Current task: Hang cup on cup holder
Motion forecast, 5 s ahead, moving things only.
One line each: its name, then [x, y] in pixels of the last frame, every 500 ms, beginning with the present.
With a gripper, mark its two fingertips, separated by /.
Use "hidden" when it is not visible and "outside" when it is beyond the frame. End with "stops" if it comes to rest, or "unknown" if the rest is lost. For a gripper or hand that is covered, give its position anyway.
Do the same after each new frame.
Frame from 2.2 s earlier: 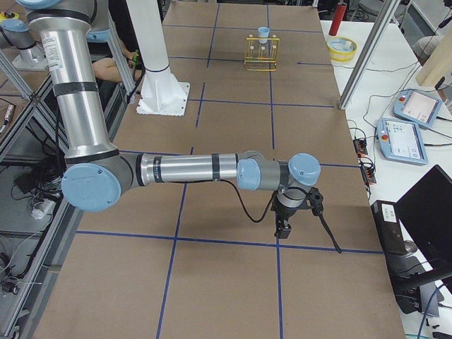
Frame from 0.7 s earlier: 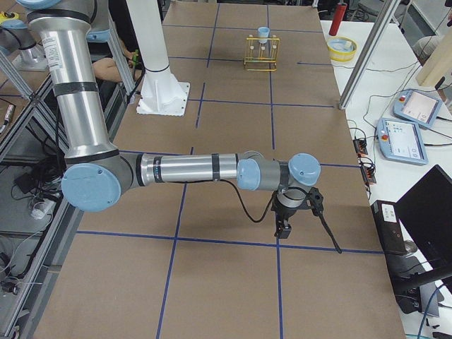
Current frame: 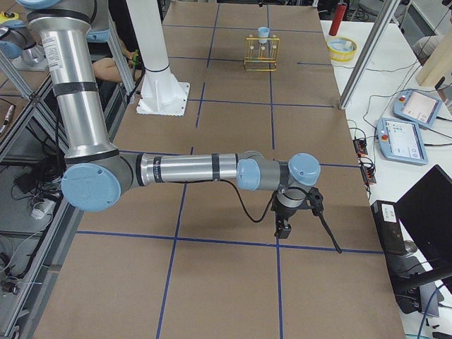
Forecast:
robot's left gripper: [260, 2]/[259, 10] [255, 13]/[256, 20] [252, 23]/[256, 30] [254, 28]/[259, 34] [255, 30]/[261, 36] [258, 31]/[263, 37] [258, 33]/[264, 39] [259, 36]/[265, 42] stops

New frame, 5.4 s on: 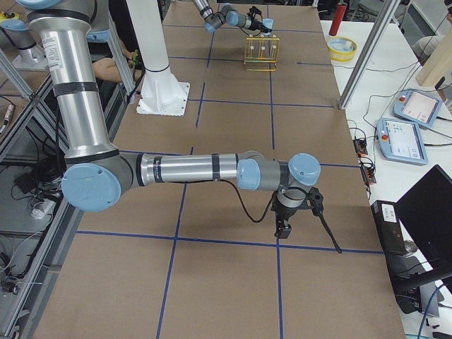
light blue cup: [267, 26] [265, 16] [264, 6] [261, 1] [258, 1] [255, 1] [251, 4] [248, 9] [245, 14] [246, 19] [249, 22]
robot's left gripper: [265, 30]/[269, 34] [265, 12]/[268, 14] [263, 7]/[267, 3] [261, 6]/outside [257, 9]/outside [254, 9]/outside [250, 14]/[254, 4] [246, 18]/[248, 10] [247, 19]/[248, 12] [247, 24]/[248, 18] [250, 26]/[251, 20]

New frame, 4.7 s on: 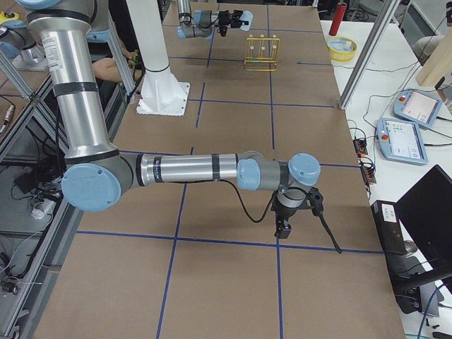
light blue cup: [246, 20] [251, 22] [256, 24] [256, 25] [256, 27] [256, 28] [255, 28] [255, 29] [254, 30] [252, 36] [251, 41]
robot's left gripper: [248, 25]/[249, 19] [253, 25]/[254, 19] [258, 29]/[259, 22] [259, 31]/[259, 24] [258, 32]/[259, 25] [257, 33]/[258, 26] [257, 34]/[258, 27] [256, 34]/[258, 28] [255, 35]/[258, 27] [254, 35]/[257, 25] [254, 27]/[257, 17]

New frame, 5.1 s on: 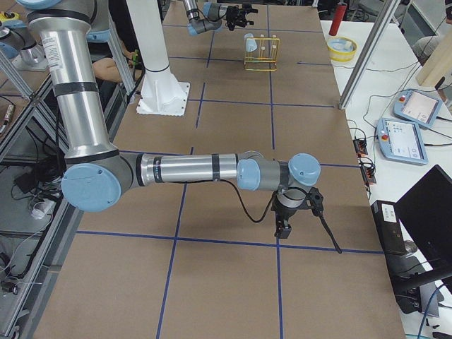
robot's left gripper: [253, 26]/[257, 15] [254, 18]/[260, 4] [258, 17]/[265, 2] [262, 9]/outside [262, 3]/[267, 1] outside/[263, 1] outside outside outside stops

